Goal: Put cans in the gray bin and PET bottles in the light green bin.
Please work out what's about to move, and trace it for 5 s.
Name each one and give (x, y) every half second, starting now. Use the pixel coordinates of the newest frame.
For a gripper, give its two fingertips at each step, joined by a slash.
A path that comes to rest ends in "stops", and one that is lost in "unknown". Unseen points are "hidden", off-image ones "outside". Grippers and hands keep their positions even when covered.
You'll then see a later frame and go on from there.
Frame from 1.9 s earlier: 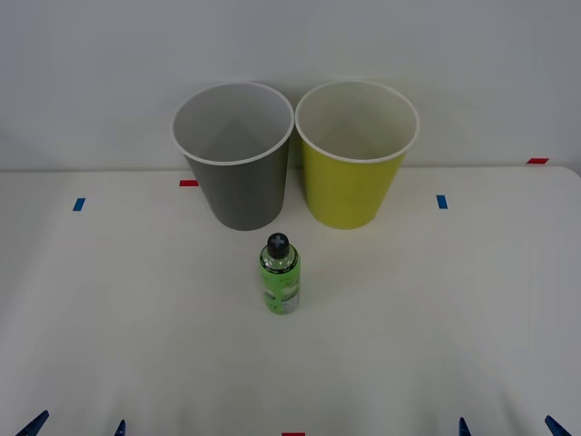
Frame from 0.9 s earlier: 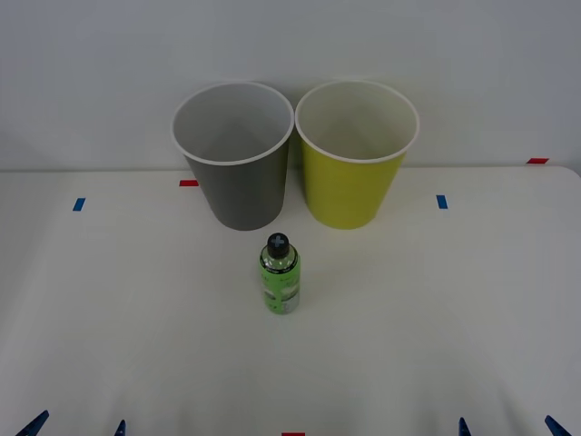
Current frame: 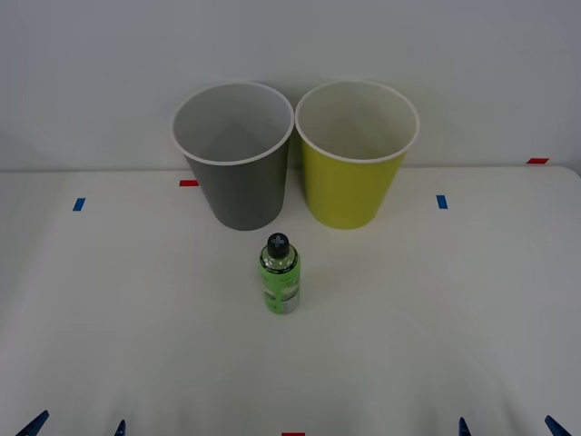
robot's left gripper: (120, 425)/(49, 415) (120, 425)/(49, 415) (120, 425)/(49, 415) (132, 410)/(64, 399) (153, 388)/(89, 368) (188, 364)/(130, 339) (223, 350)/(170, 316) (243, 318)/(192, 285) (260, 311)/(211, 277) (282, 305)/(233, 268) (304, 291)/(254, 256)

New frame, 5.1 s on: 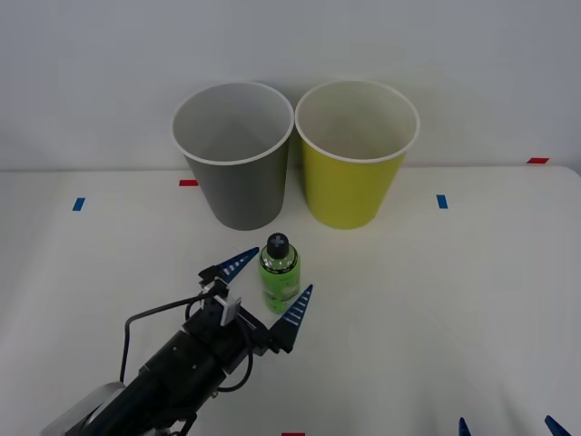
green PET bottle with black cap: (280, 276) (280, 276) (282, 278) (281, 278) (275, 265) (268, 233) (262, 190) (256, 146) (275, 94) (343, 47) (364, 42)
robot's left gripper: (308, 287)/(259, 252) (320, 279)/(271, 245) (322, 273)/(283, 246) (302, 261)/(292, 253) (299, 250)/(289, 242) (284, 223)/(274, 216) (275, 189)/(262, 182) (277, 126)/(262, 119) (299, 73)/(283, 67) (360, 23)/(344, 18) (408, 6)/(393, 1)

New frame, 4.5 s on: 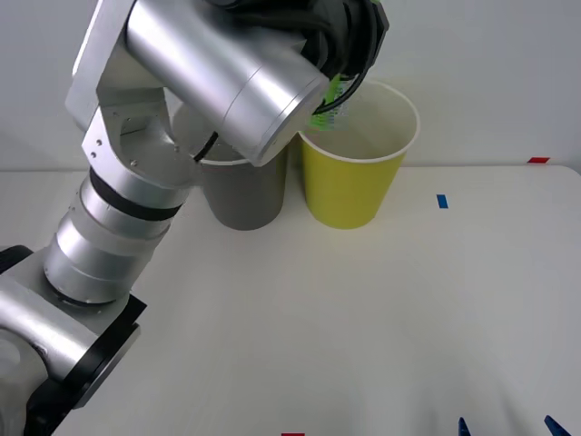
green PET bottle with black cap: (348, 44) (365, 42) (382, 40) (372, 112) (353, 148) (343, 170) (346, 174) stops
robot's left gripper: (364, 20)/(348, 15) (409, 6)/(394, 1) (404, 16)/(391, 10) (419, 22)/(385, 7) (415, 35)/(351, 9) (354, 67)/(288, 32) (269, 147)/(200, 115) (225, 208)/(157, 178) (158, 235)/(85, 211) (151, 266)/(83, 249) (134, 347)/(67, 335)

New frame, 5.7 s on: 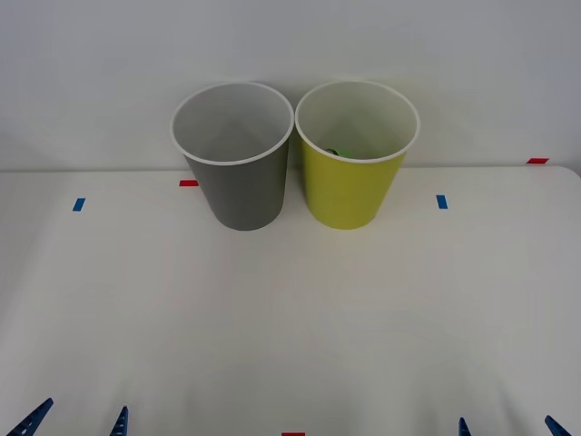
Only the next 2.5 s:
robot's left gripper: (122, 413)/(53, 405) (123, 427)/(54, 419) stops

